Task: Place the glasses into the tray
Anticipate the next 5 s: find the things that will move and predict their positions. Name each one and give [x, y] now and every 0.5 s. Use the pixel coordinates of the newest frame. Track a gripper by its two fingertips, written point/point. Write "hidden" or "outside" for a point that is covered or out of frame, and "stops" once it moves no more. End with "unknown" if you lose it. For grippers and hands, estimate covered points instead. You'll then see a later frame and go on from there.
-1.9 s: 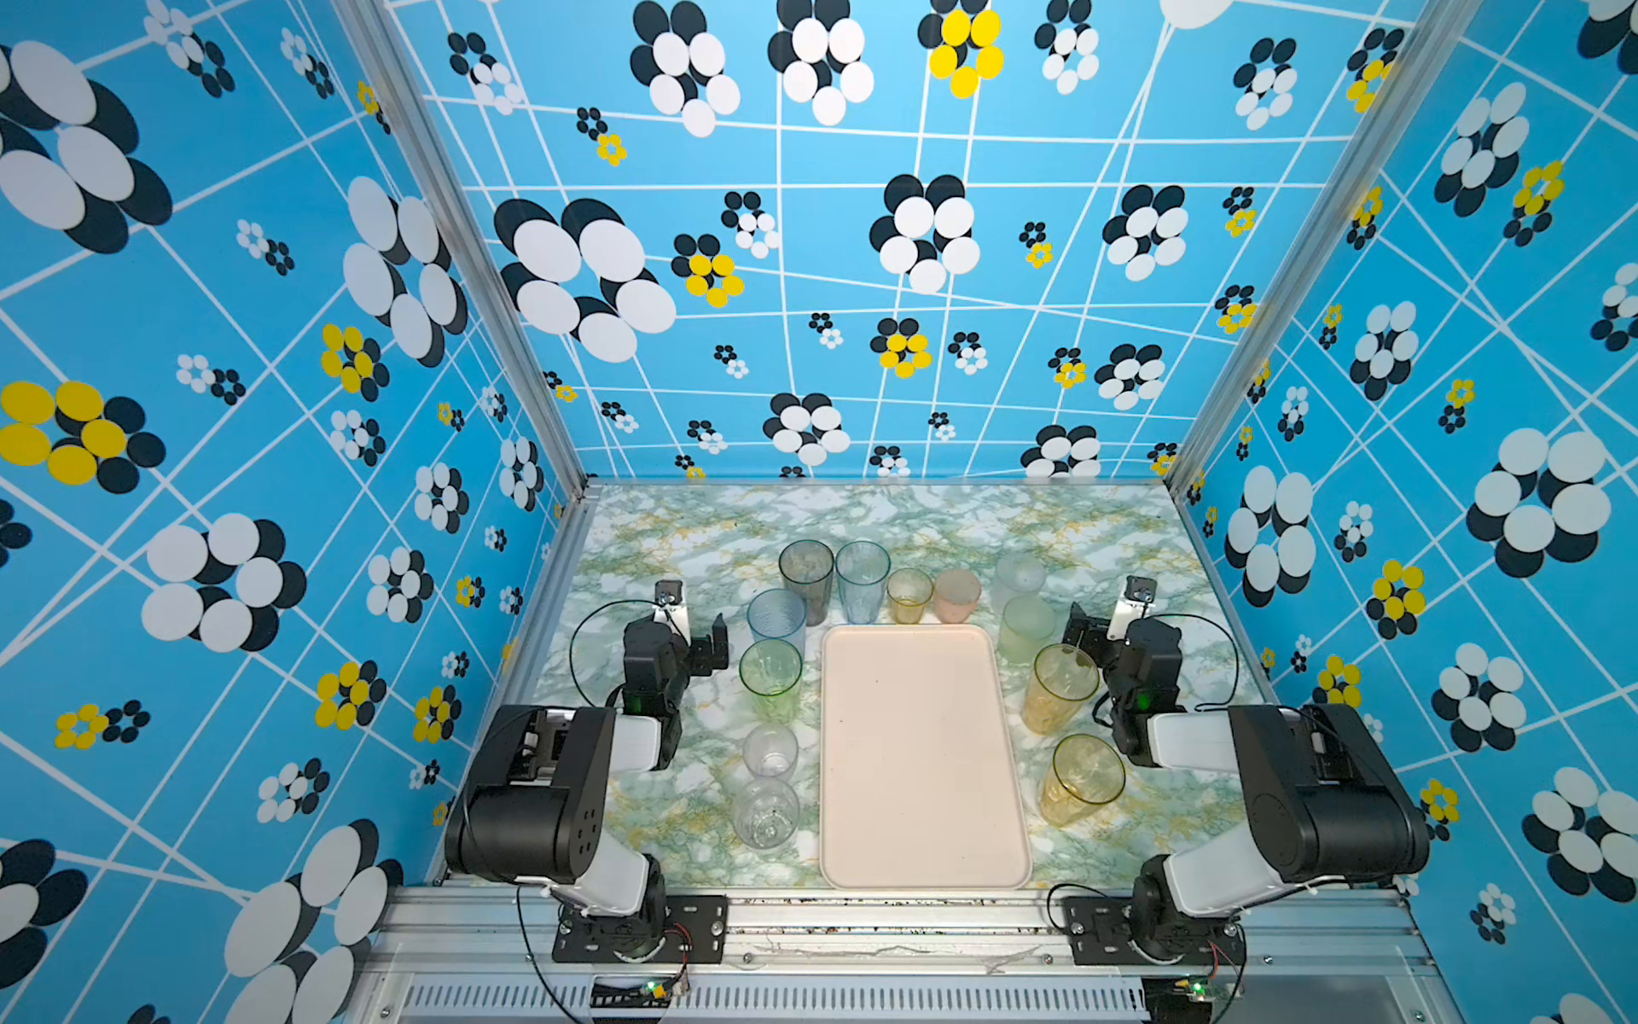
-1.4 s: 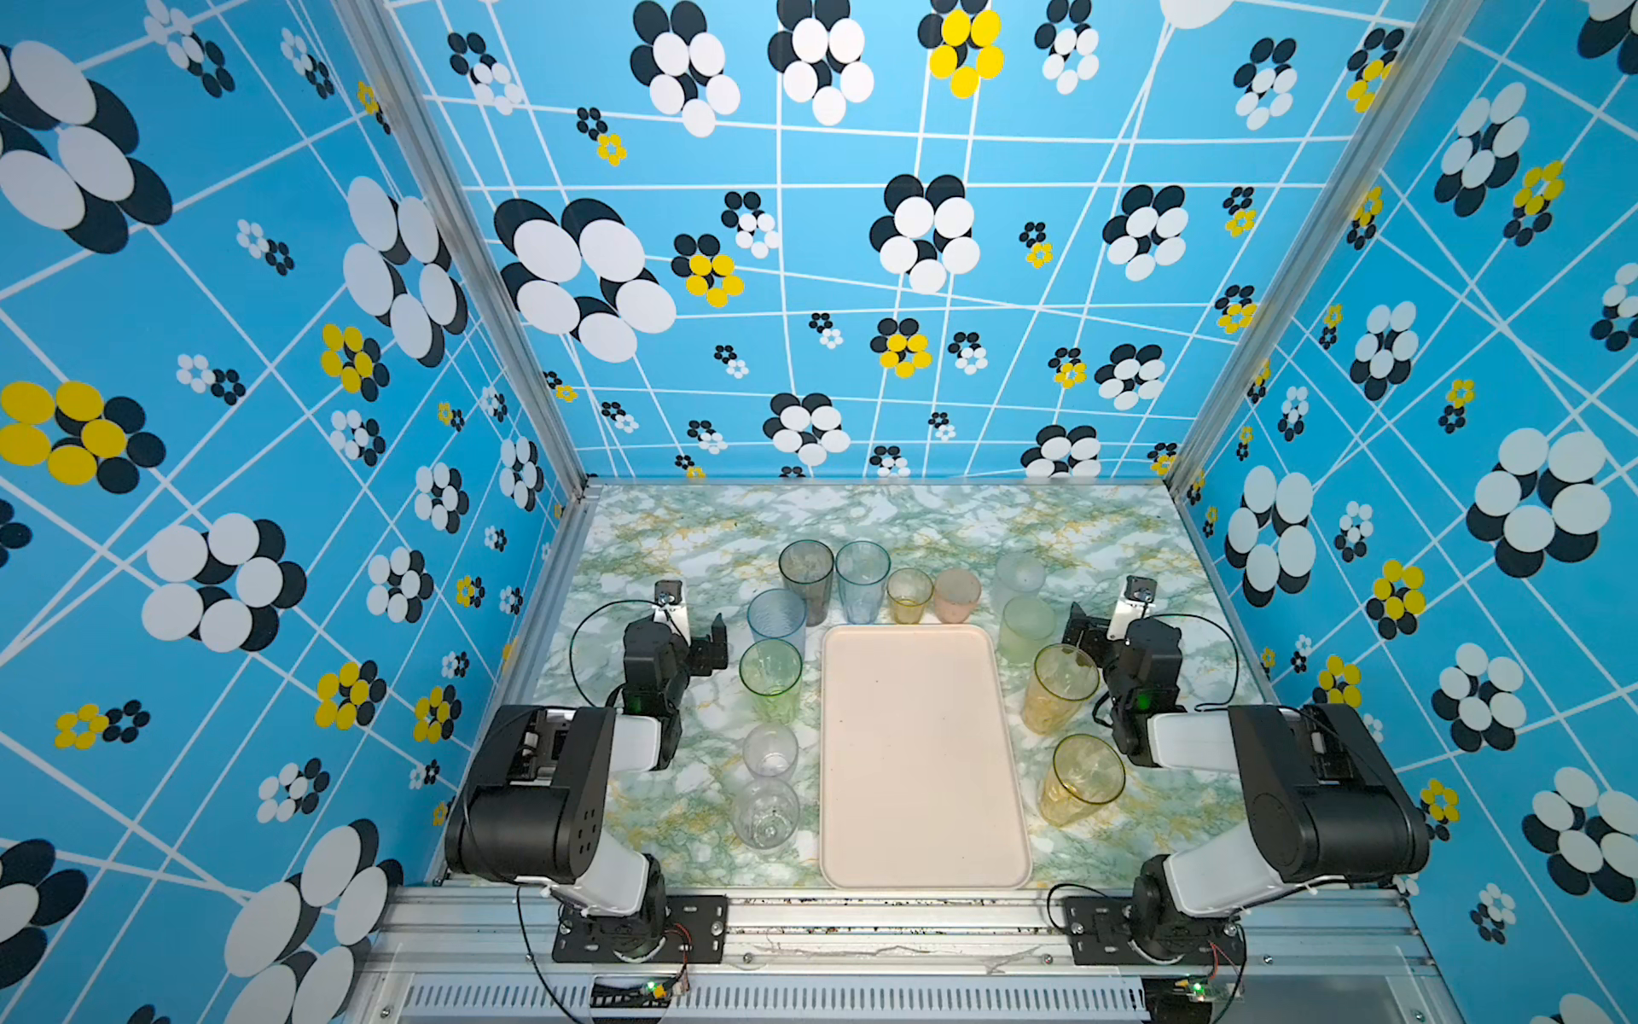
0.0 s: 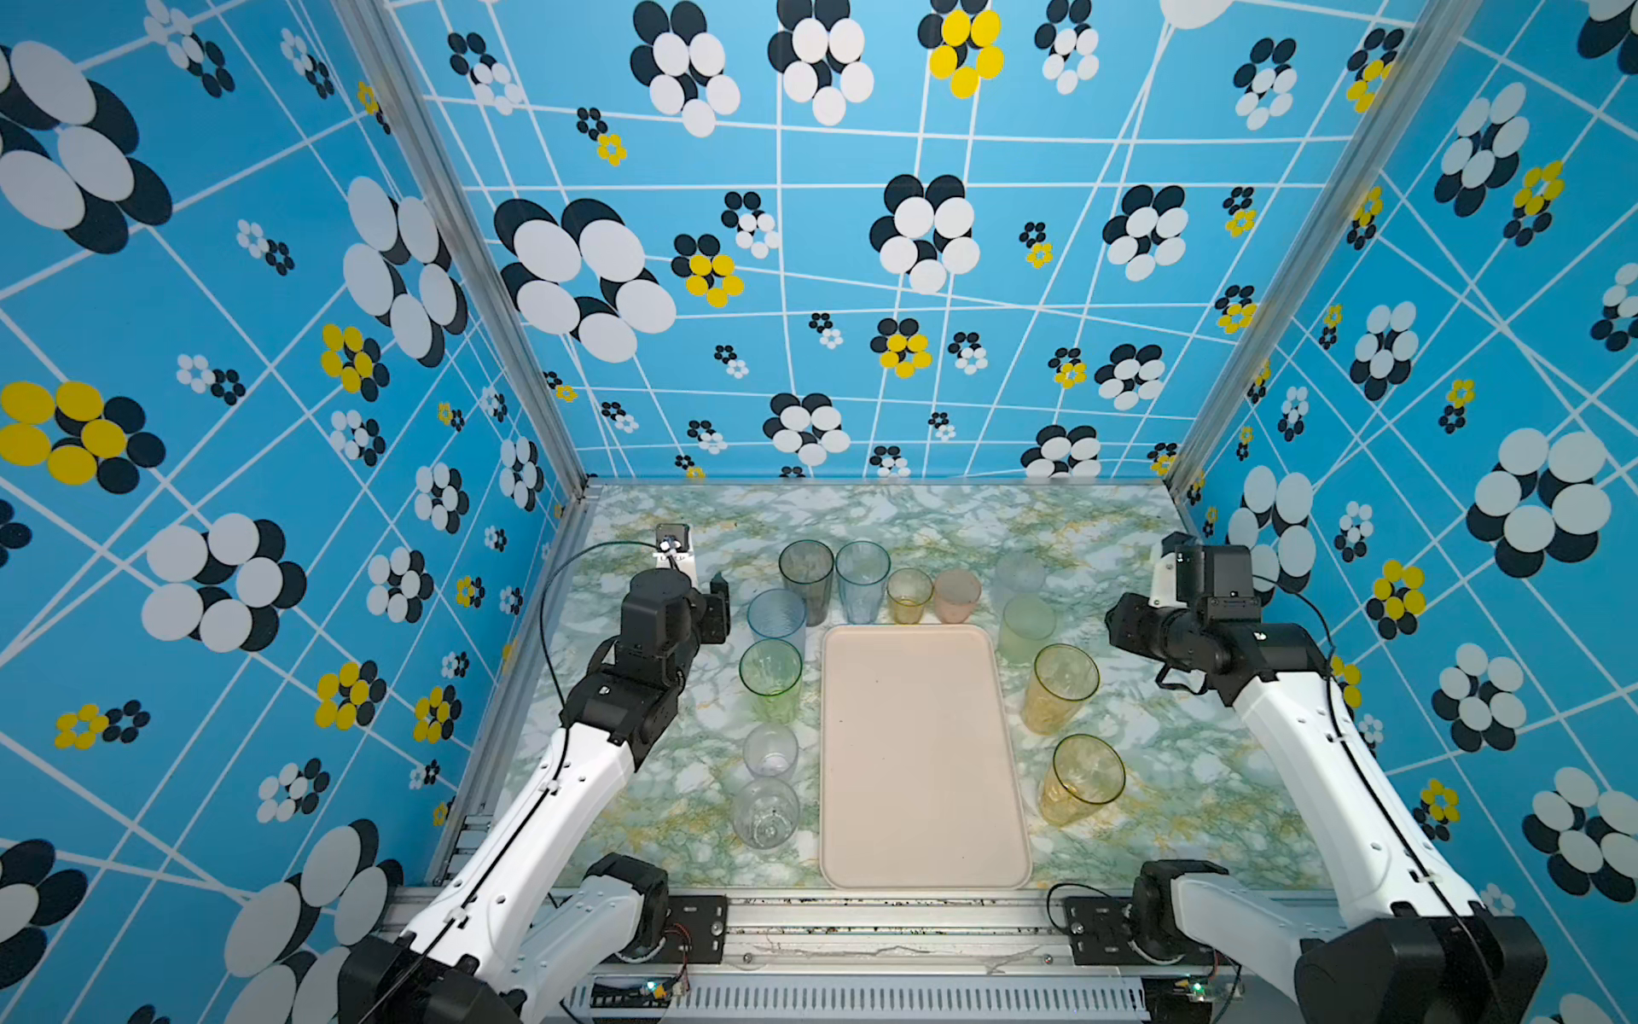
tall amber glass: [1060, 686] [1060, 686] [1060, 686] [1055, 686] [1060, 648] [928, 631] [865, 628] [853, 631] stops
robot's right gripper: [1108, 619]/[1132, 626] [1093, 663]/[1112, 669] [1086, 674]/[1099, 678] [1086, 678]/[1092, 679] [1097, 640]/[1098, 640] [944, 590]/[946, 589] [884, 602]/[885, 601] [872, 604]/[873, 603] [868, 609]/[870, 609] [865, 610]/[872, 607] [873, 594]/[885, 588]

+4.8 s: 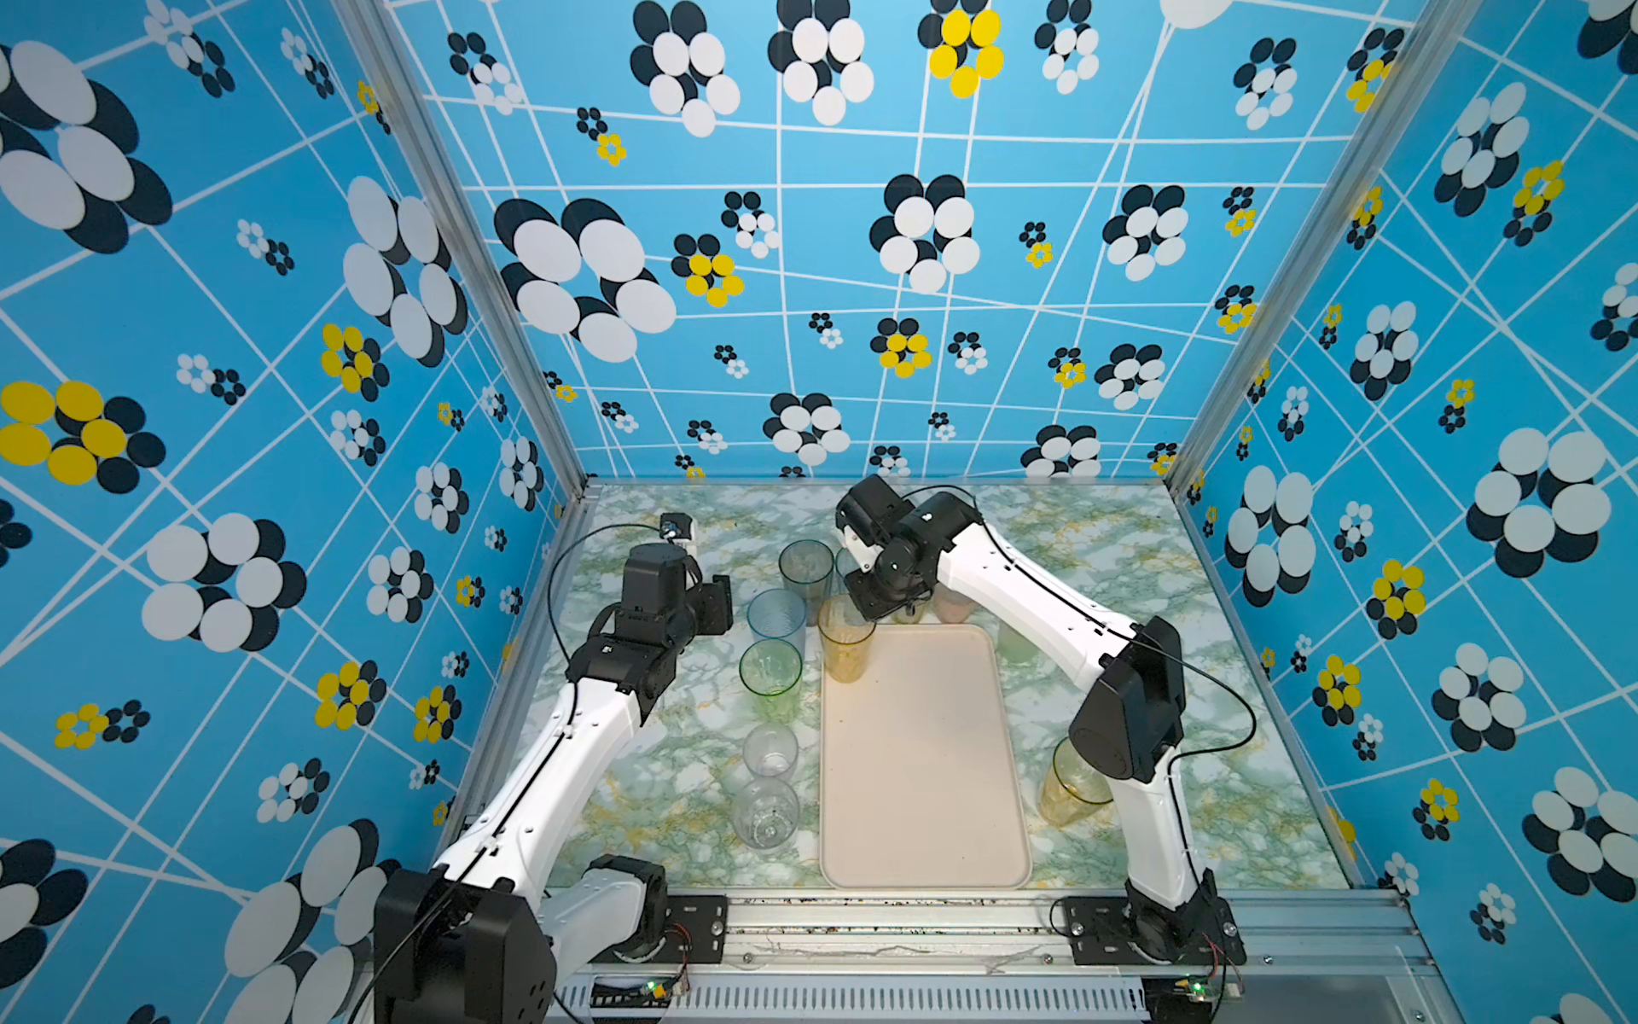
tall amber glass: [1083, 778] [1083, 778] [1083, 778] [1083, 778] [1083, 778] [1083, 778] [1083, 778] [1083, 778] [1083, 778] [1072, 776] [1060, 753]
robot's left gripper: [685, 582]/[726, 582] [684, 586]/[726, 586] [836, 574]/[864, 588] [1004, 683]/[1023, 705] [1045, 720]/[1062, 741] [1050, 731]/[1066, 753] [1060, 732]/[1076, 754] [1062, 738]/[1076, 758] [1061, 742]/[1072, 758] [1061, 742]/[1063, 745] [1050, 717]/[1052, 719]
robot's right gripper: [867, 606]/[877, 601] [943, 586]/[957, 579] [1080, 636]/[1110, 640] [1104, 614]/[1132, 625] [1098, 619]/[1125, 632] [1108, 619]/[1135, 633] stops

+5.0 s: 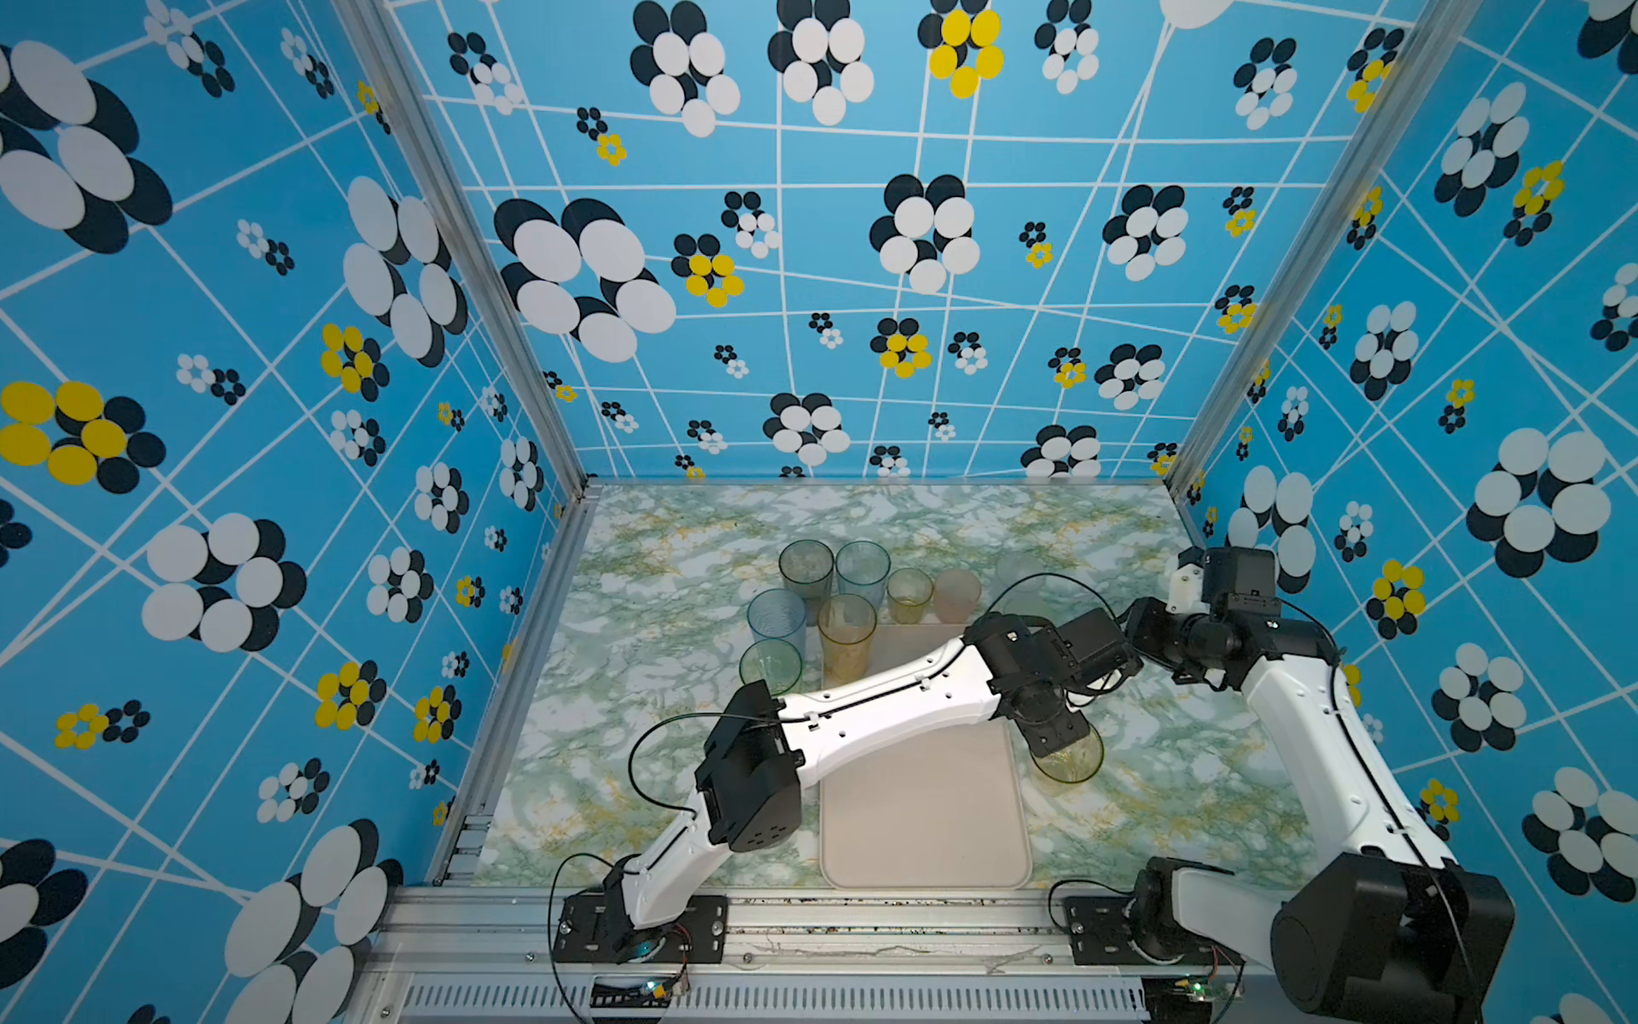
tall amber glass: [1060, 753] [975, 671] [922, 635] stops
robot's left gripper: [1050, 717]/[1052, 719] [961, 637]/[962, 639] [906, 604]/[908, 605] [901, 604]/[902, 606] [899, 608]/[900, 610] [905, 607]/[907, 609] [902, 606]/[906, 610] [900, 603]/[907, 610] [901, 597]/[909, 605] [904, 591]/[912, 600] [894, 542]/[903, 550]
robot's right gripper: [1111, 627]/[1138, 640] [1107, 627]/[1133, 640] [1094, 629]/[1119, 640] [1081, 632]/[1107, 642] stops

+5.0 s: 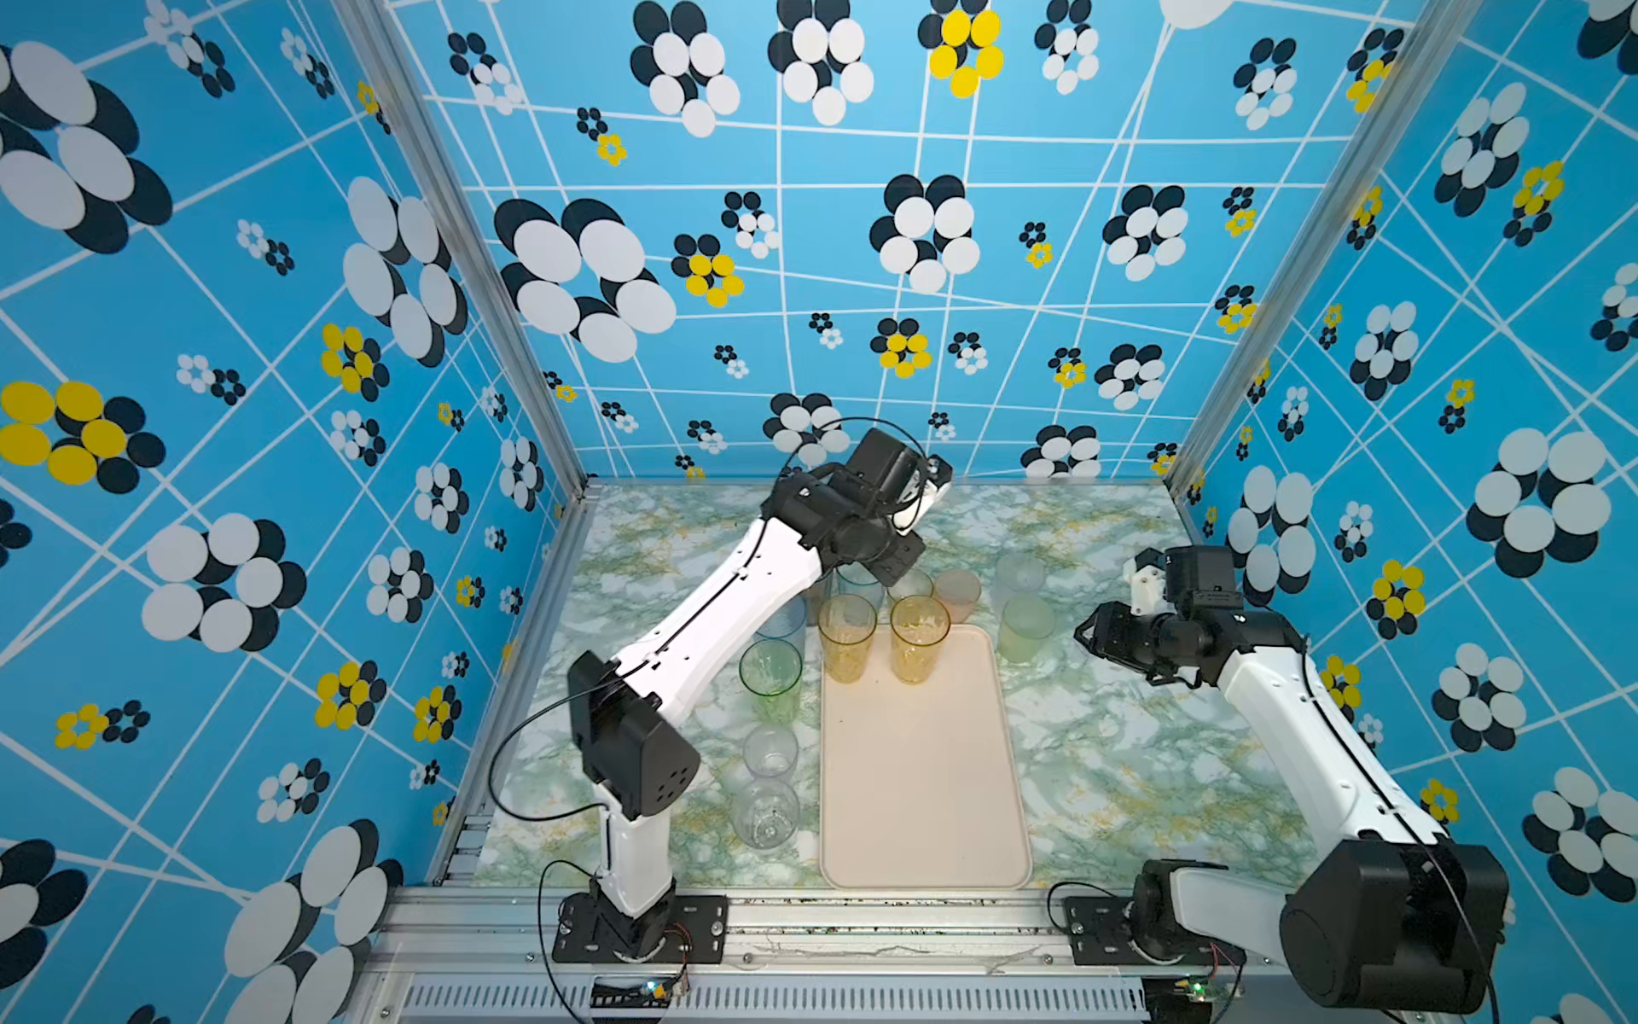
robot's left gripper: [894, 542]/[903, 550] [736, 549]/[754, 553] [683, 577]/[701, 577] stops
robot's right gripper: [1076, 634]/[1104, 645] [1079, 638]/[1107, 649] [1016, 565]/[1046, 567] [931, 536]/[954, 533] [890, 541]/[907, 537] [888, 558]/[903, 554] stops

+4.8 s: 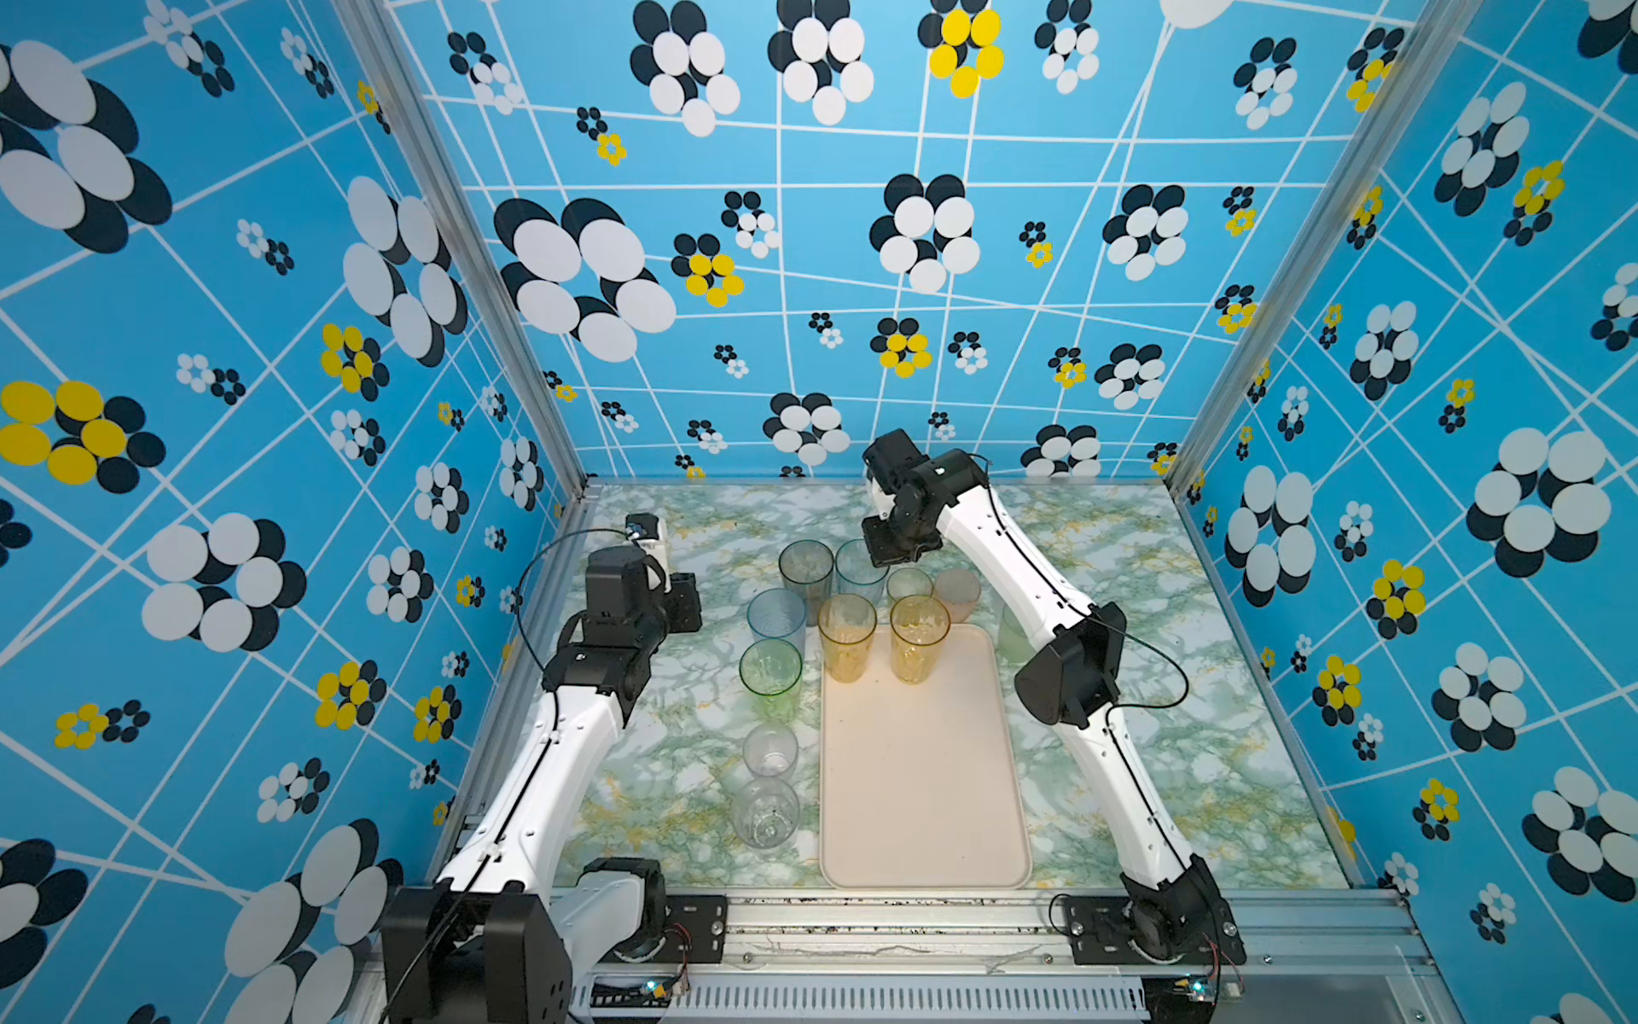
tall blue glass: [860, 579] [865, 548] [894, 520] [944, 541] [987, 613] [982, 626] [976, 631] [978, 636] [996, 649] [930, 702] [880, 712]
robot's left gripper: [672, 580]/[693, 579] [674, 583]/[694, 581] [676, 584]/[696, 583] [684, 579]/[705, 579] [696, 568]/[718, 569] stops
robot's right gripper: [885, 557]/[887, 557] [893, 534]/[895, 533] [910, 487]/[912, 487] [1023, 524]/[1025, 523] [1034, 605]/[1035, 604] [1010, 613]/[1012, 613] [1008, 616]/[1010, 616] [1007, 619]/[1009, 619] [1037, 633]/[1039, 633] [966, 685]/[967, 684] [899, 686]/[900, 685]

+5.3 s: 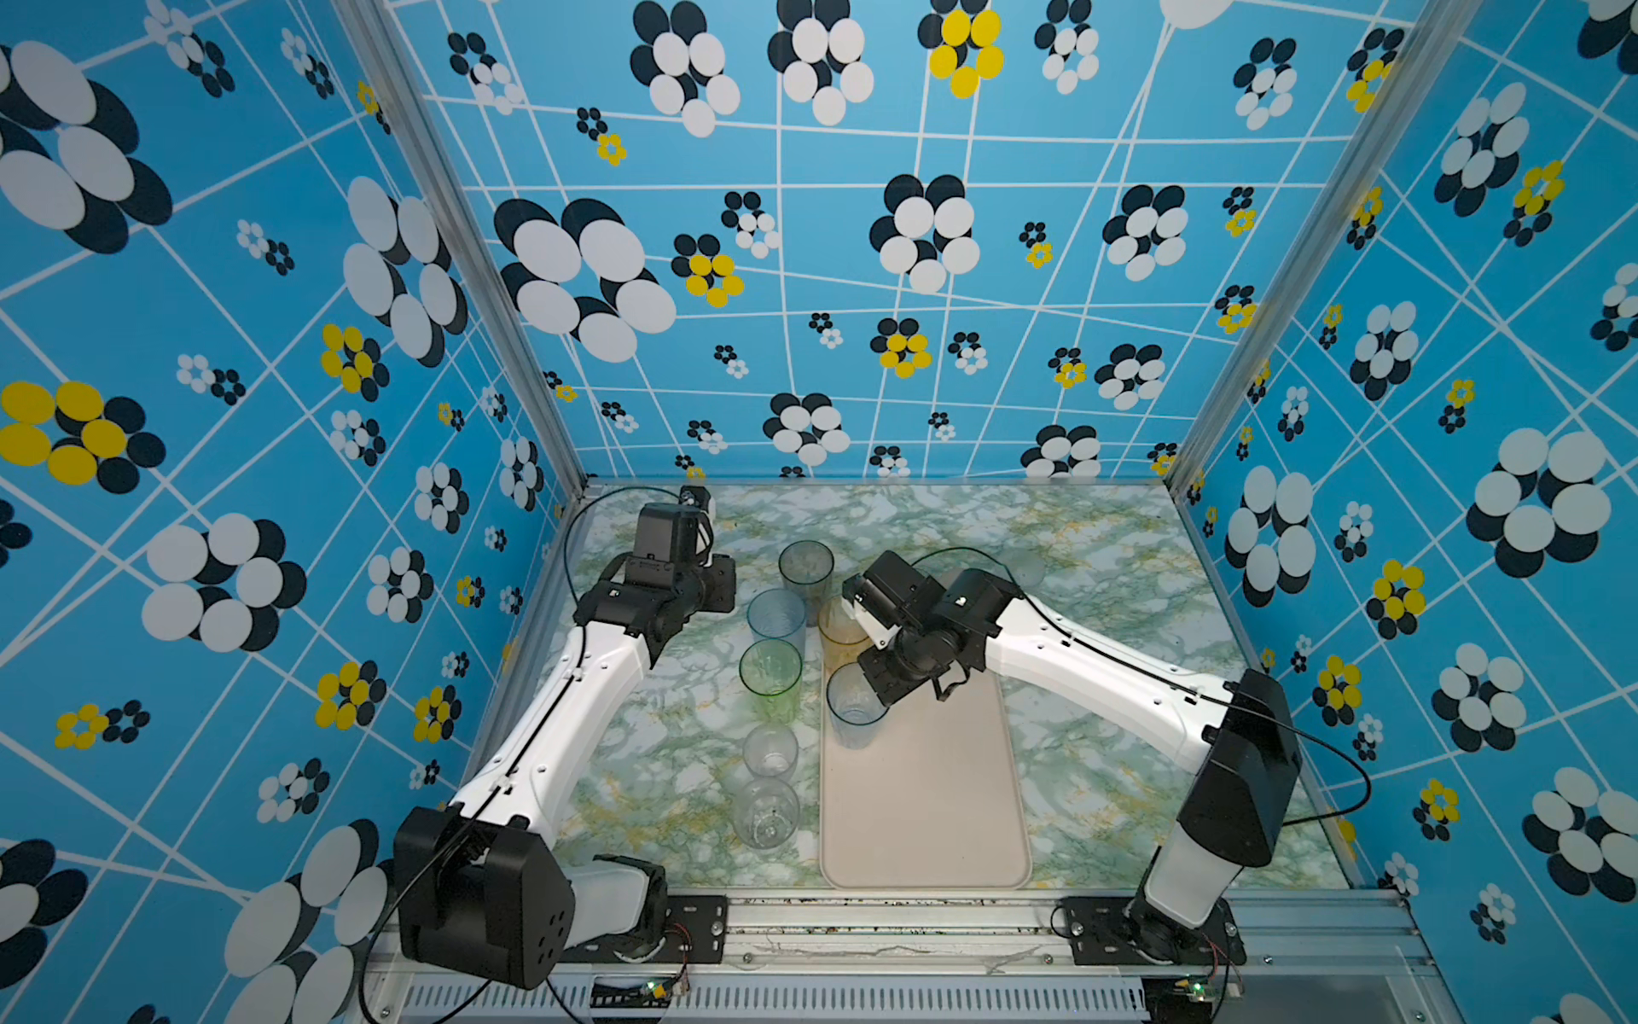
robot's right gripper: [880, 677]/[881, 676] [869, 677]/[871, 676] [872, 674]/[873, 673] [867, 674]/[873, 670] [864, 676]/[876, 668] [860, 616]/[875, 607] [853, 599]/[866, 590] stops

